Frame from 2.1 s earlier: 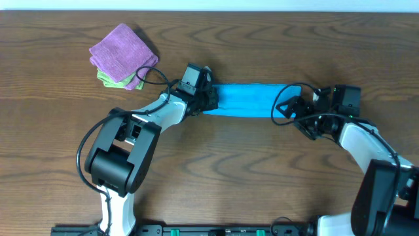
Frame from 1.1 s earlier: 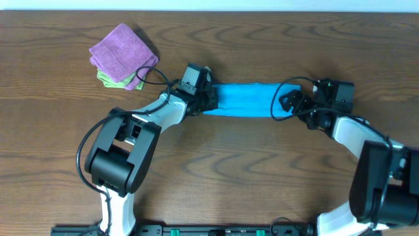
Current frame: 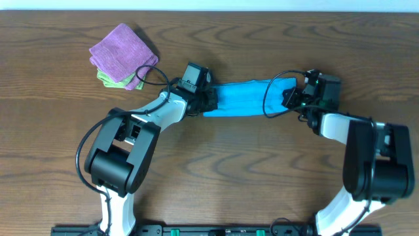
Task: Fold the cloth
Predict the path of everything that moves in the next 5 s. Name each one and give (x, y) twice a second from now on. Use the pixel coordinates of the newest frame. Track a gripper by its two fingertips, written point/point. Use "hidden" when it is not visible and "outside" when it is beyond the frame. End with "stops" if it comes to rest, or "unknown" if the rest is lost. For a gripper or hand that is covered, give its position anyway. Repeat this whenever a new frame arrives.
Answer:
blue cloth: (249, 98) (245, 95) (237, 95) (229, 96) (225, 96) stops
robot's left gripper: (215, 102)/(216, 102) (215, 102)/(216, 102) (214, 102)/(215, 102) (206, 93)/(207, 93) (185, 72)/(186, 72) (182, 71)/(183, 71) (177, 69)/(177, 69) (175, 68)/(176, 68) (170, 67)/(173, 66) (156, 62)/(180, 53) (164, 85)/(185, 71)
robot's right gripper: (285, 93)/(285, 93) (265, 80)/(265, 80) (240, 81)/(240, 81) (231, 85)/(231, 85) (220, 86)/(221, 86) (205, 93)/(217, 90) (194, 101)/(206, 97) (199, 110)/(212, 107) (194, 113)/(207, 109) (211, 83)/(235, 78) (277, 105)/(304, 105)

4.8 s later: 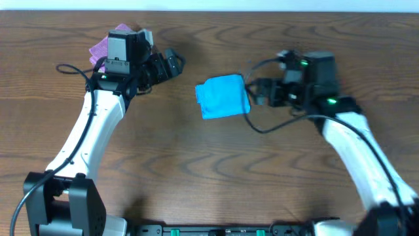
blue cloth: (223, 96) (223, 96) (223, 96) (225, 96) (227, 95) (230, 89) (213, 48) (171, 18) (141, 17) (127, 19) (123, 29)
robot's left gripper: (161, 71)/(184, 60) (171, 102)/(188, 86) (196, 113)/(211, 96) (205, 116)/(219, 98) (207, 112)/(217, 99) (219, 103)/(220, 103) (206, 40)/(207, 39) (154, 3)/(154, 3) (129, 12)/(129, 12) (116, 16)/(116, 16) (115, 31)/(115, 30)
robot's right gripper: (247, 87)/(272, 87) (293, 136)/(321, 139) (286, 151)/(313, 151) (270, 161)/(297, 149) stops

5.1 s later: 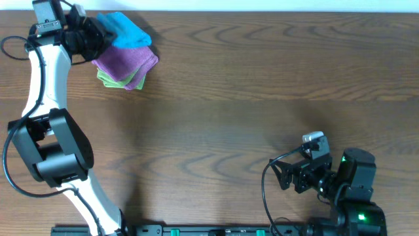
blue cloth: (123, 31) (120, 41) (118, 45) stops
robot's left gripper: (115, 38)/(115, 37) (108, 55)/(110, 54) (101, 64)/(111, 56) (86, 64)/(95, 55) (104, 29)/(105, 28) (119, 49)/(119, 49) (102, 39)/(123, 27) (87, 45)/(116, 34) (77, 54)/(111, 48) (86, 122)/(125, 122) (107, 153)/(139, 152)

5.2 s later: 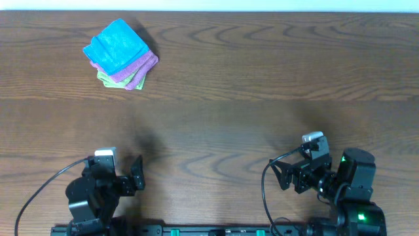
robot's left gripper: (108, 157)/(141, 156) (117, 160)/(149, 166) stops
robot's right gripper: (270, 161)/(297, 149) (270, 161)/(297, 149) (270, 161)/(297, 150) (270, 161)/(297, 150) (275, 163)/(305, 149) (282, 162)/(315, 155) (288, 161)/(320, 160) stops

